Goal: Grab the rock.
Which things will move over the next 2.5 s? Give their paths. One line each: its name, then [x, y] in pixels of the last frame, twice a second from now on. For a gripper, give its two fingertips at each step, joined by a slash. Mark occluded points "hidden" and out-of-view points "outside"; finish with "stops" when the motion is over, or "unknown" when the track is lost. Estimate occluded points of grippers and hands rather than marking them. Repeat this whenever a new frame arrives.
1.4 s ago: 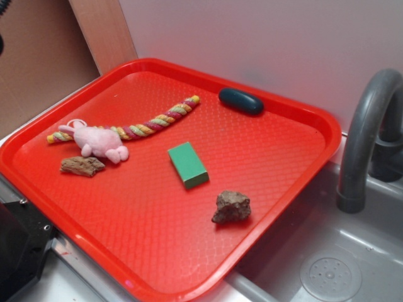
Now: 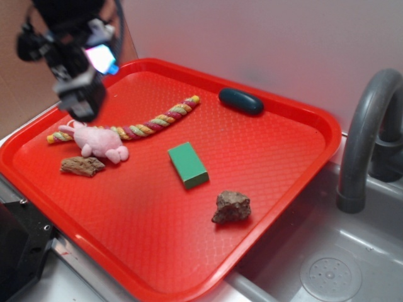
green rectangular block: [188, 165] [188, 165] [188, 165] [188, 165] [188, 165] [183, 154]
black robot gripper: [86, 117]/[96, 87] [157, 188]/[166, 148] [213, 236]/[221, 188] [222, 241]/[235, 194] [227, 234]/[236, 198] [191, 194]/[196, 163]

